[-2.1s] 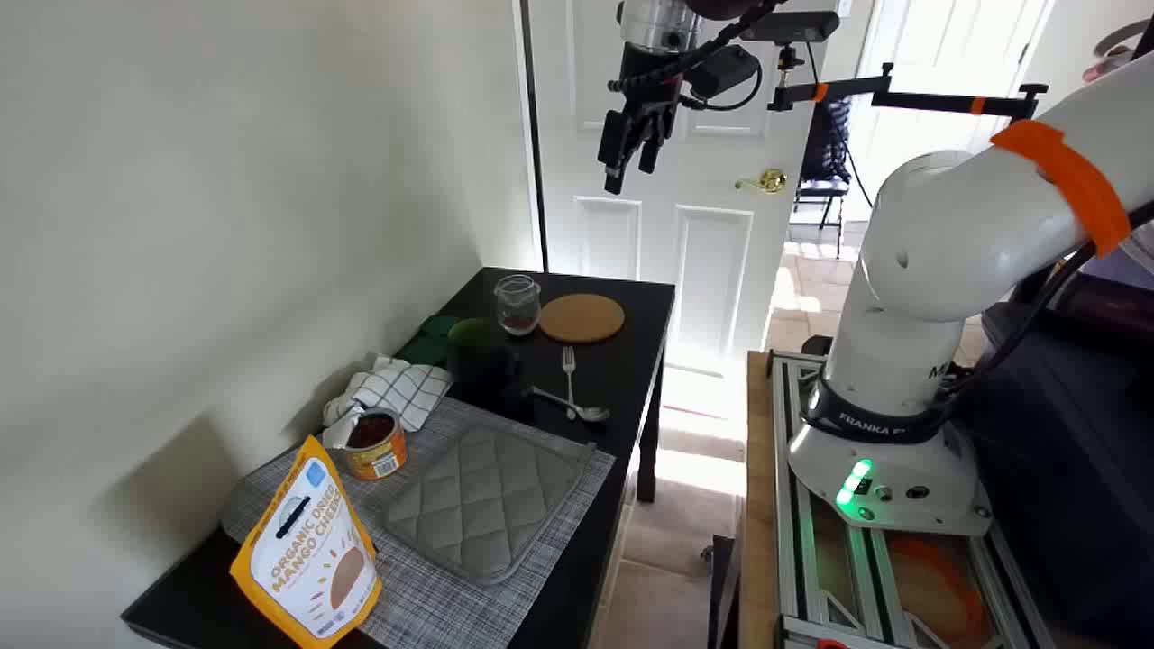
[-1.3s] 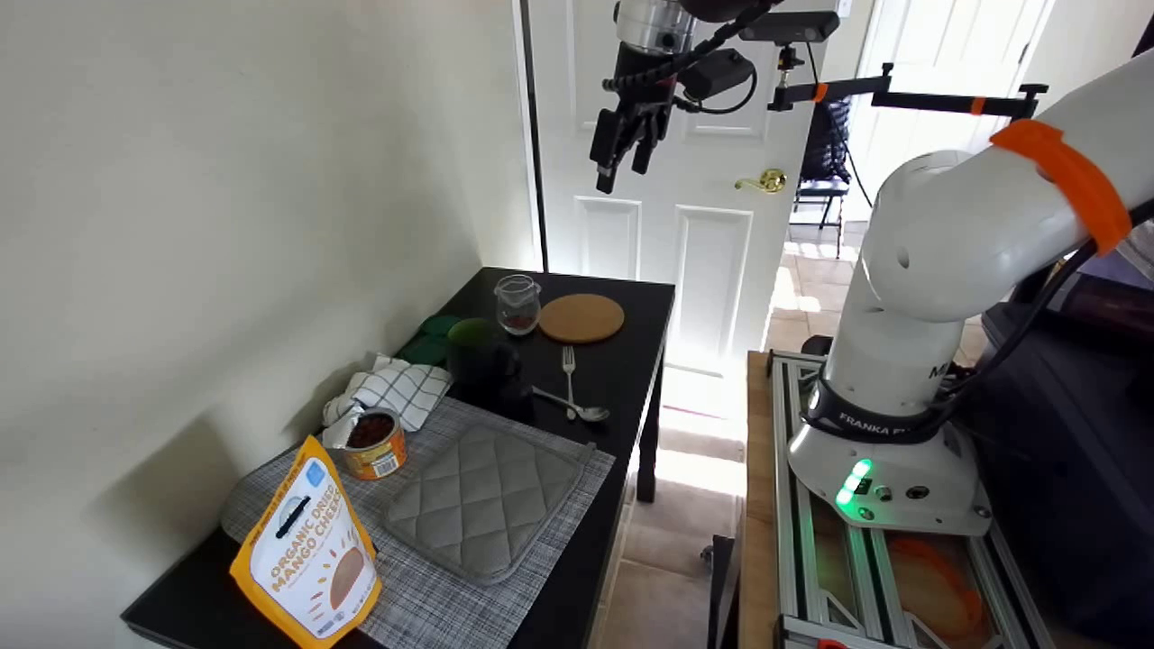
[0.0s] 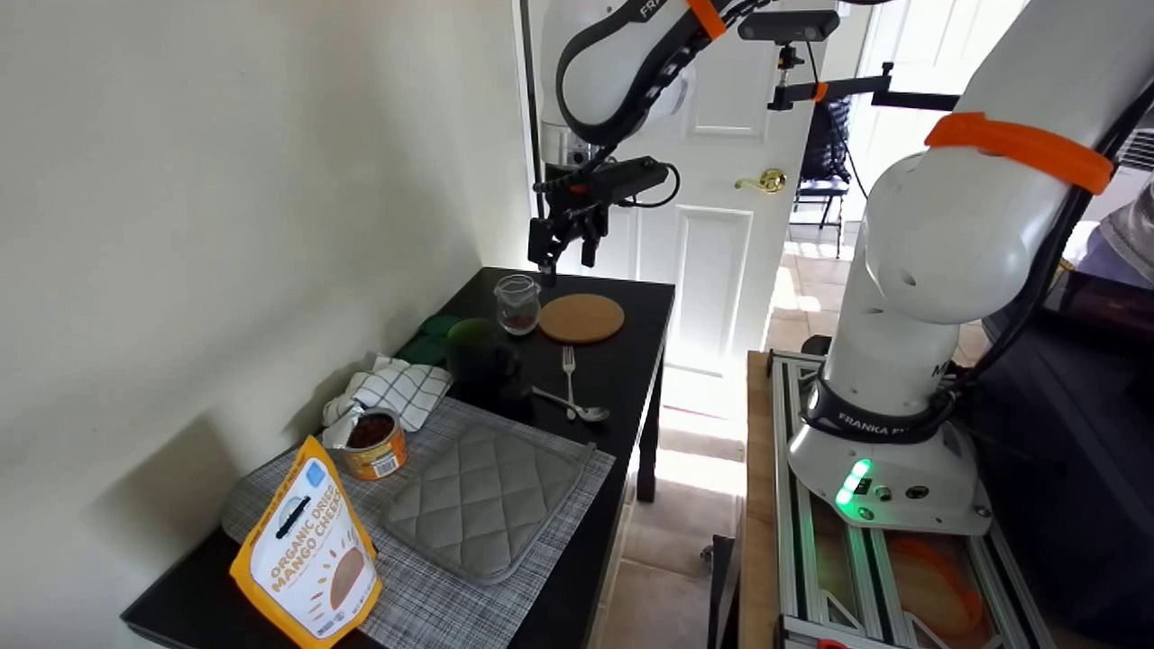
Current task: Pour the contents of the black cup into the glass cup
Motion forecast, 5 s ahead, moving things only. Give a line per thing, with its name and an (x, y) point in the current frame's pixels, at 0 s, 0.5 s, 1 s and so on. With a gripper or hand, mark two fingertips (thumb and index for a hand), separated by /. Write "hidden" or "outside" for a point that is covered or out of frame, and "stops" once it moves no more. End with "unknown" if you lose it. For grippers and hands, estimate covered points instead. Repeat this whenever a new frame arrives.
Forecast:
black cup: (478, 353) (478, 353) (478, 353) (478, 353) (472, 355) (472, 355) (472, 355) (472, 355) (472, 355) (482, 344) (491, 333)
human hand: outside outside outside (1089, 113)/(1066, 117) (1107, 77)/(1091, 110) (1085, 84)/(1067, 118) (1082, 96)/(1062, 120) (1080, 107)/(1057, 121) (1078, 119)/(1053, 123) (1086, 99)/(1062, 113) (1093, 80)/(1071, 104)
gripper: (585, 268)/(550, 288) (554, 310)/(523, 327) (523, 331)/(493, 349) (507, 347)/(480, 367) (511, 349)/(485, 370) (513, 343)/(492, 360) (511, 339)/(489, 357) (507, 345)/(489, 359) (503, 349)/(486, 361) (496, 352)/(488, 357) (501, 348)/(495, 354)

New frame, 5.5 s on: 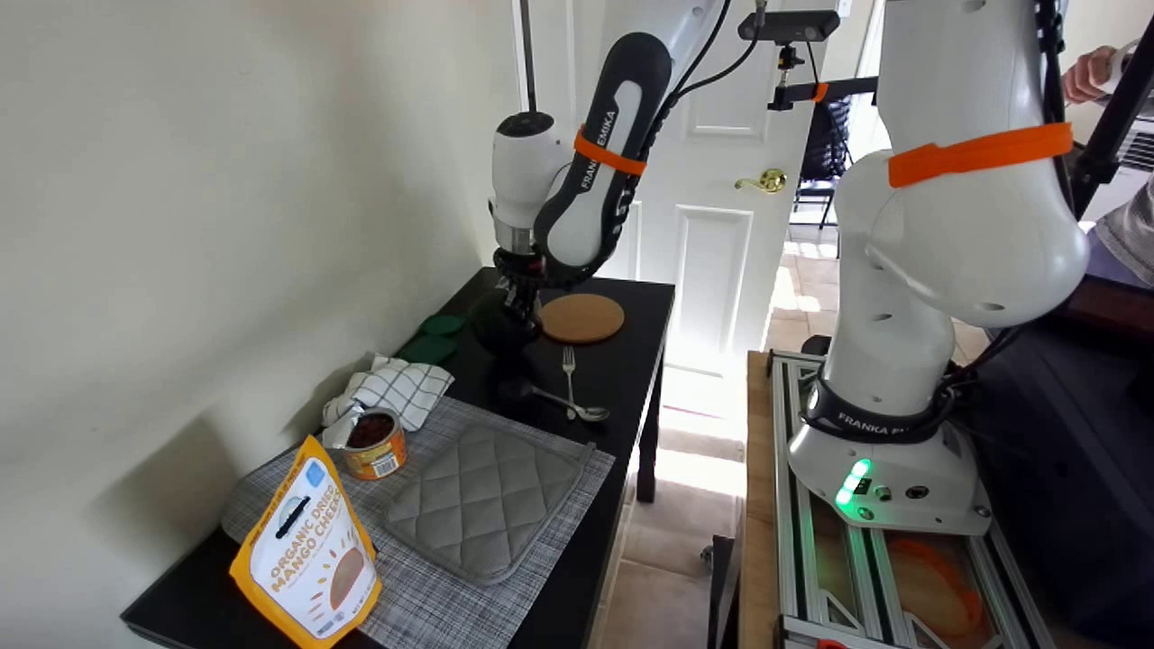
black cup: (499, 323) (486, 308) (480, 292) (486, 273) (493, 254) (499, 240) (506, 234) (513, 227) hidden hidden hidden
human hand: (1100, 61)/(1080, 96) (1119, 39)/(1104, 70) (1131, 25)/(1118, 54) outside outside outside outside (1071, 99)/(1064, 123) (1070, 107)/(1058, 129) (1070, 119)/(1052, 141) (1069, 134)/(1048, 162)
gripper: (526, 316)/(521, 324) (513, 319)/(509, 328) (502, 274)/(501, 286) (513, 264)/(512, 276) (515, 243)/(513, 255) (528, 224)/(526, 236) (536, 226)/(534, 237) (541, 226)/(541, 237) (536, 218)/(538, 230) (539, 221)/(542, 231) (535, 211)/(540, 221)

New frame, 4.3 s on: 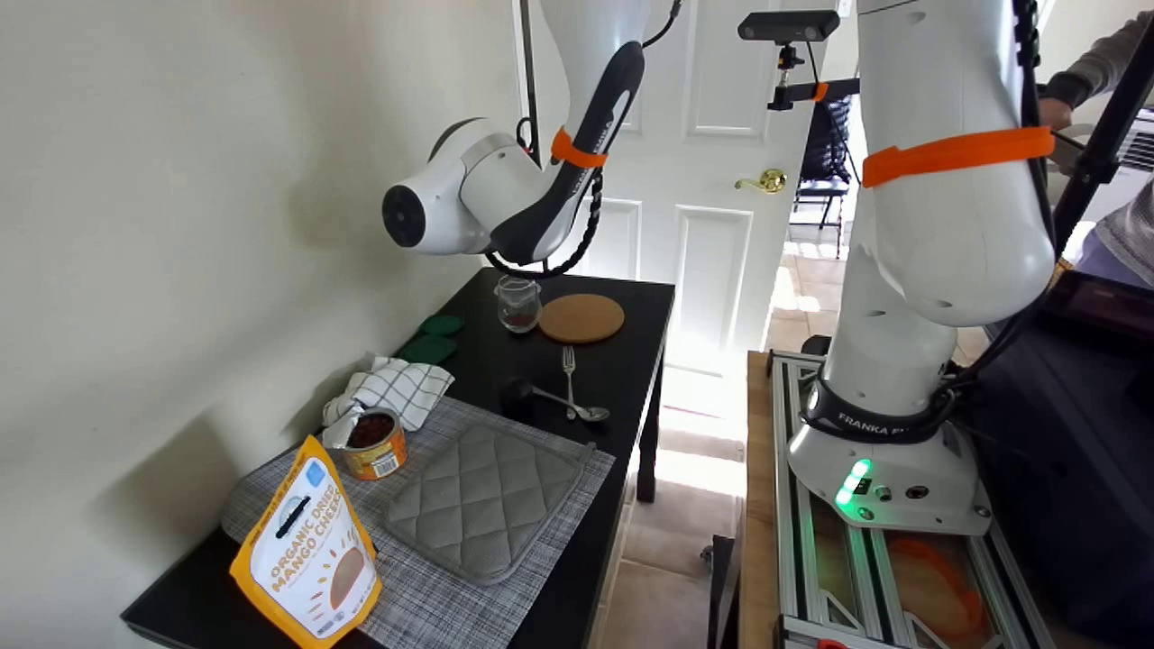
black cup: hidden hidden hidden (528, 222) (528, 218) (528, 216) (523, 216) (515, 224) (505, 242) hidden hidden
human hand: (1069, 114)/(1053, 133) (1071, 126)/(1051, 150) (1067, 142)/(1045, 174) (1064, 151)/(1042, 183) (1064, 155)/(1044, 187) (1062, 155)/(1042, 186) (1061, 154)/(1041, 185) (1076, 134)/(1049, 165) (1095, 116)/(1065, 143) (1103, 117)/(1077, 139) (1119, 117)/(1097, 140)
gripper: (537, 221)/(540, 232) (538, 215)/(542, 226) (530, 210)/(536, 220) (523, 207)/(531, 215) (518, 199)/(527, 206) (519, 190)/(529, 196) (516, 185)/(527, 191) (510, 187)/(521, 192) (498, 204)/(507, 212) (483, 222)/(492, 230) (481, 241)/(489, 250)

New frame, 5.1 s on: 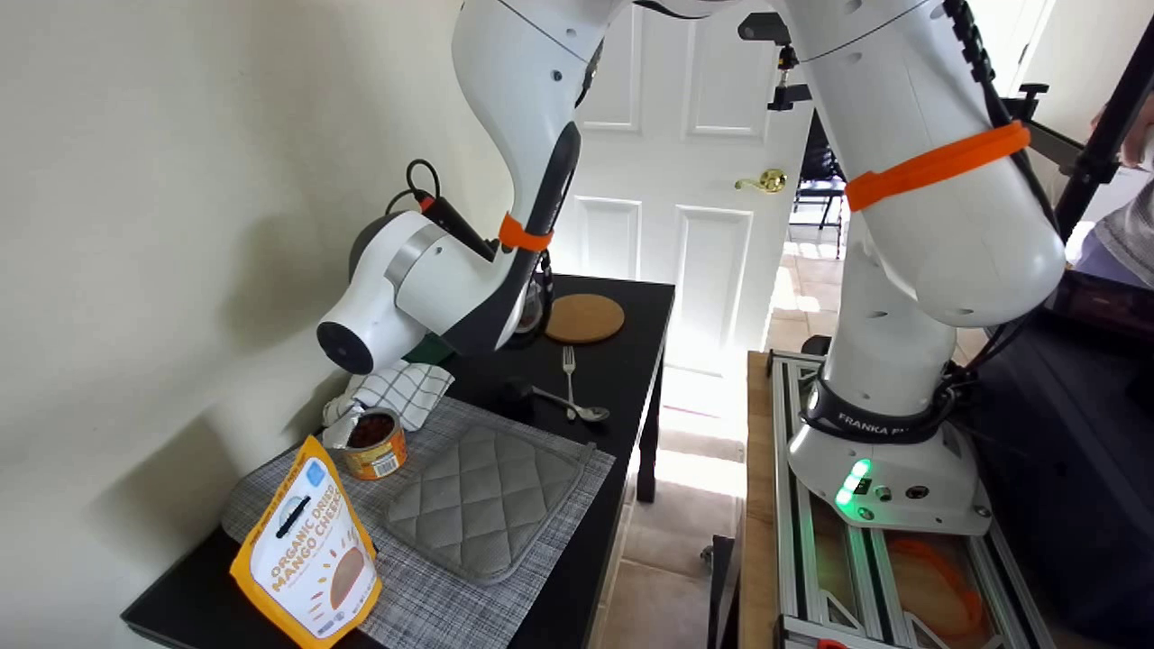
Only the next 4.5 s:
black cup: hidden hidden (494, 323) (493, 329) (490, 335) (498, 345) (508, 348) stops
human hand: (1122, 117)/(1100, 141) (1141, 125)/(1121, 151) (1143, 129)/(1124, 158) (1108, 117)/(1085, 141) (1091, 112)/(1069, 133) (1095, 115)/(1072, 135) (1105, 114)/(1087, 137) (1102, 115)/(1079, 137) (1107, 86)/(1085, 111) (1120, 36)/(1102, 67)
gripper: (482, 244)/(490, 253) (492, 268)/(500, 278) (501, 291)/(507, 301) (514, 307)/(519, 317) (510, 312)/(513, 323) (510, 310)/(511, 321) (533, 315)/(534, 325) (548, 317)/(549, 329) (551, 301)/(554, 337) (540, 282)/(540, 324)

